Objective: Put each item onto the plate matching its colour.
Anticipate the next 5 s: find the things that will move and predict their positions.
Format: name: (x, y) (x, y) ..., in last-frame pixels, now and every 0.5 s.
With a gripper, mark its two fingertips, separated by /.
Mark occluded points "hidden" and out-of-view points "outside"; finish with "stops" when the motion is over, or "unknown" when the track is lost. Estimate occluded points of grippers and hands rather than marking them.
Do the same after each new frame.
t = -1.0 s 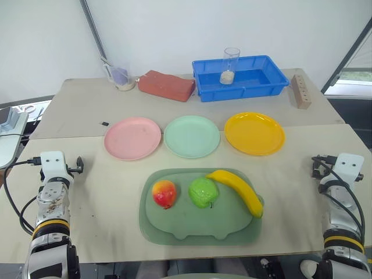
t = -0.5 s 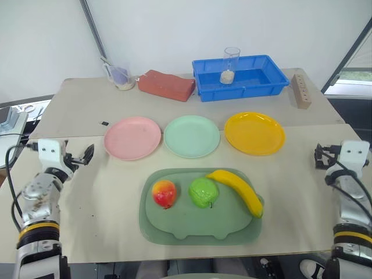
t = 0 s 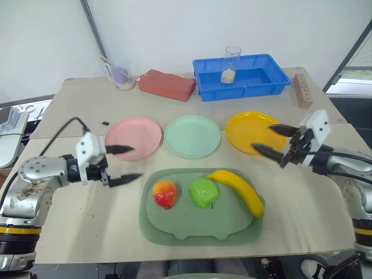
red-yellow peach: (164, 194) (166, 193) (169, 192) (167, 187) (124, 127) (132, 131) (130, 133) (131, 133) (132, 133) (135, 132) (135, 132)
green apple: (203, 192) (206, 192) (206, 192) (206, 192) (206, 192) (206, 192) (204, 192) (205, 191) (207, 190) (209, 190) (205, 181)
left gripper: (143, 174)/(135, 149) (166, 205)/(166, 174) (176, 206)/(177, 178) (175, 199)/(173, 175) (136, 128)/(120, 119) (142, 130)/(124, 120) (173, 158)/(165, 135) (196, 181)/(193, 153) (209, 200)/(208, 171) (213, 202)/(213, 175) (209, 189)/(207, 166)
right gripper: (251, 145)/(268, 127) (220, 194)/(221, 162) (220, 198)/(221, 166) (217, 186)/(220, 155) (186, 128)/(202, 103) (183, 132)/(200, 109) (212, 165)/(222, 140) (224, 185)/(232, 158) (230, 198)/(238, 169) (230, 199)/(237, 169) (227, 190)/(236, 160)

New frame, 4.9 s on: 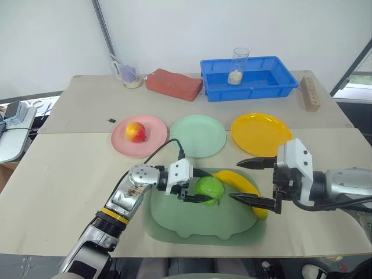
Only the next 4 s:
green apple: (210, 190) (186, 143) (193, 137) (193, 135) (191, 135) stops
yellow banana: (246, 189) (246, 189) (246, 189) (243, 189) (241, 189) (243, 181) (259, 132) (258, 128) (256, 129)
left gripper: (214, 199)/(213, 176) (191, 149)/(185, 130) (200, 141)/(190, 124) (198, 161)/(192, 138) (193, 191)/(196, 158) (198, 192)/(200, 159) (211, 153)/(201, 127) (214, 148)/(201, 125) (181, 148)/(166, 128)
right gripper: (228, 195)/(236, 164) (223, 172)/(234, 143) (215, 153)/(231, 129) (224, 168)/(240, 148) (235, 192)/(248, 175) (237, 183)/(248, 173) (256, 135)/(268, 128) (253, 129)/(270, 120) (254, 140)/(271, 125)

